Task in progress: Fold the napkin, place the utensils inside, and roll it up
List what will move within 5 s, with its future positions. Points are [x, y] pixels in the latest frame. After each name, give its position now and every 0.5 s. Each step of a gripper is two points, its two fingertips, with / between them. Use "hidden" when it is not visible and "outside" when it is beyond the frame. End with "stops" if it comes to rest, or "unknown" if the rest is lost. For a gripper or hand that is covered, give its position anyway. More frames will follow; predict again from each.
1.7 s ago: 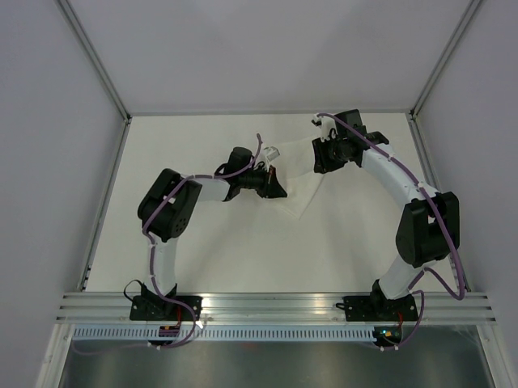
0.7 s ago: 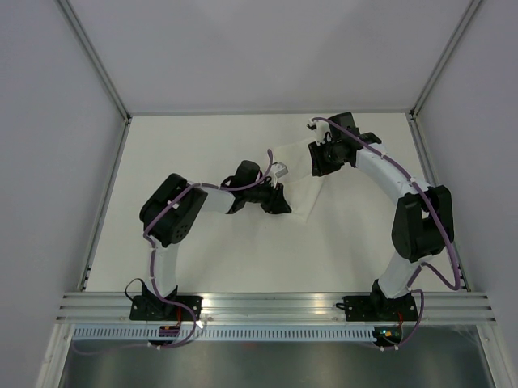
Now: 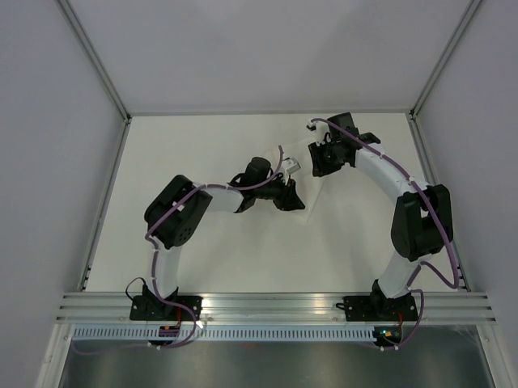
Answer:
white cloth napkin: [292, 178] [292, 178] [292, 178] [292, 178] [292, 178] [292, 178] [292, 178] [290, 180] [287, 181] [288, 188] [296, 200]
robot's left gripper: [302, 204]/[305, 206] [265, 164]/[270, 166] [213, 176]/[222, 172] [209, 170]/[218, 167] [210, 171]/[217, 167] [210, 172]/[218, 169] [212, 172]/[219, 169] [215, 171]/[222, 169] [220, 175]/[225, 174] [227, 197]/[232, 199] [272, 203]/[280, 214]
robot's right gripper: [314, 174]/[319, 171] [314, 174]/[319, 171] [294, 188]/[299, 182] [276, 207]/[283, 193] [277, 211]/[283, 197] [276, 214]/[282, 202] [278, 212]/[282, 201] [278, 210]/[280, 205] [280, 210]/[281, 208] [291, 216]/[291, 214] [298, 227]/[298, 225]

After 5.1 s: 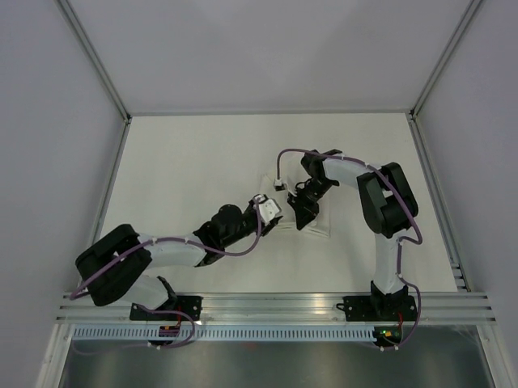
white cloth napkin: [297, 201] [306, 208] [308, 211] [308, 212] [302, 211] [298, 206] [297, 205] [295, 204] [294, 204] [293, 204] [290, 206]
robot's left gripper: [275, 203]/[283, 215] [288, 219]/[293, 235] [295, 230]/[297, 245] [300, 237]/[300, 240] [303, 239]/[303, 239] [300, 236]/[300, 236] [299, 235]/[299, 235] [297, 234]/[297, 234] stops
robot's right gripper: [298, 228]/[298, 227] [304, 237]/[304, 236] [305, 240]/[305, 239] [305, 240]/[305, 239] [307, 239]/[308, 235] [318, 208]/[323, 202] [328, 215]/[334, 204] [307, 235]/[309, 219] [305, 244]/[304, 229] [302, 235]/[301, 227] [300, 234]/[299, 231]

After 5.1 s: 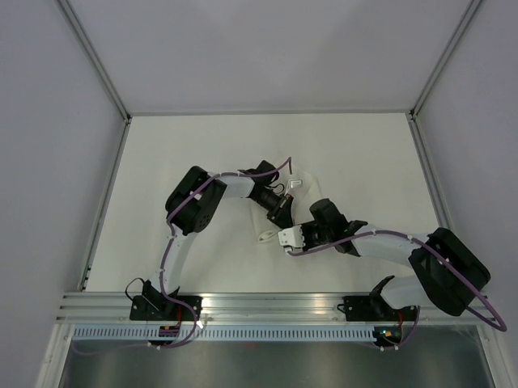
white cloth napkin: [290, 206] [289, 205] [291, 208] [298, 218] stops
robot's left gripper: [293, 234]/[293, 234] [290, 223]/[292, 223] [266, 194]/[269, 196] [280, 212]/[285, 218] [295, 243]/[299, 257] [302, 242]/[305, 256] [307, 250]/[307, 250] [308, 249]/[308, 249] [304, 243]/[304, 243] stops
robot's right gripper: [299, 234]/[299, 232] [301, 235]/[300, 232] [302, 235]/[301, 233] [309, 250]/[308, 249] [310, 251]/[309, 250] [310, 251]/[309, 250] [311, 251]/[310, 250] [311, 241]/[310, 235] [321, 231]/[323, 220] [313, 248]/[313, 233] [308, 241]/[308, 238]

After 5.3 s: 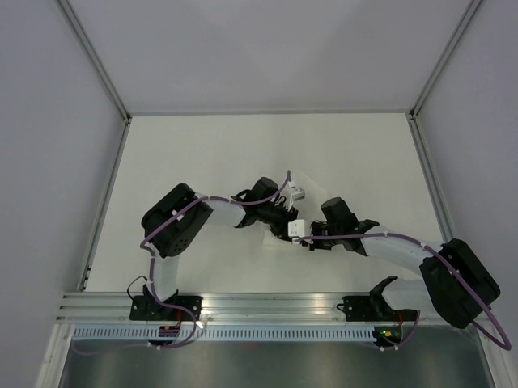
robot's left gripper: [298, 238]/[301, 241] [270, 210]/[280, 218] [272, 211]/[285, 226] [294, 224]/[300, 243] [297, 230]/[301, 247] [303, 243]/[303, 244] [305, 242]/[305, 243] [304, 240]/[304, 241] [302, 242]/[302, 243] [301, 245]/[301, 245] [294, 238]/[296, 241]
robot's right gripper: [307, 242]/[306, 239] [302, 238]/[302, 236] [301, 236]/[301, 234] [300, 238]/[300, 237] [303, 244]/[303, 243] [306, 245]/[306, 244] [307, 236]/[308, 229] [315, 221]/[318, 209] [309, 251]/[309, 235] [305, 246]/[305, 243] [304, 242]/[304, 242]

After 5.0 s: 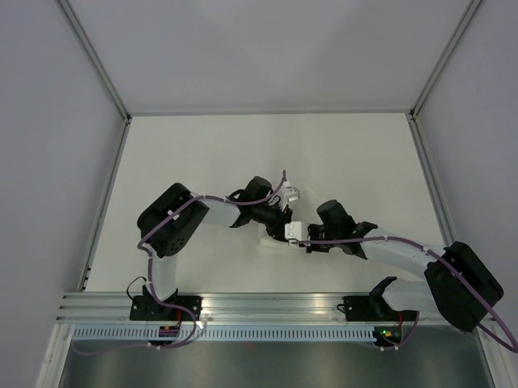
robot's left gripper: [295, 239]/[297, 242] [279, 215]/[282, 219] [273, 213]/[281, 224] [291, 231]/[295, 248] [294, 234]/[296, 247] [300, 241]/[301, 245] [303, 238]/[304, 241] [302, 238]/[303, 240] [304, 242]/[305, 244] [304, 242]/[305, 243] [298, 241]/[299, 242]
robot's right gripper: [304, 243]/[304, 243] [303, 240]/[303, 240] [301, 241]/[301, 241] [301, 244]/[301, 244] [303, 245]/[303, 245] [307, 244]/[307, 243] [307, 239]/[308, 230] [315, 216]/[320, 203] [309, 243]/[311, 226] [309, 248]/[309, 235] [304, 243]/[304, 237]

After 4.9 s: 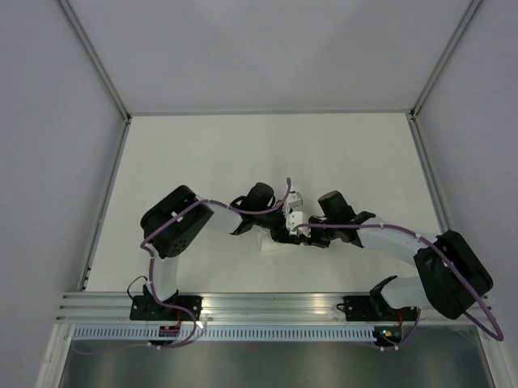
robot's left gripper: [299, 241]/[299, 242] [287, 230]/[292, 236] [270, 215]/[278, 222] [277, 216]/[285, 228] [292, 230]/[296, 247] [297, 235]/[298, 241] [303, 236]/[304, 240] [301, 234]/[302, 237] stops
robot's right gripper: [305, 242]/[305, 237] [298, 238]/[297, 234] [299, 236]/[299, 234] [299, 236]/[299, 234] [300, 239]/[300, 237] [301, 240]/[301, 238] [305, 240]/[306, 234] [310, 222]/[314, 210] [312, 240]/[315, 223] [304, 244]/[306, 228] [303, 234]/[303, 229]

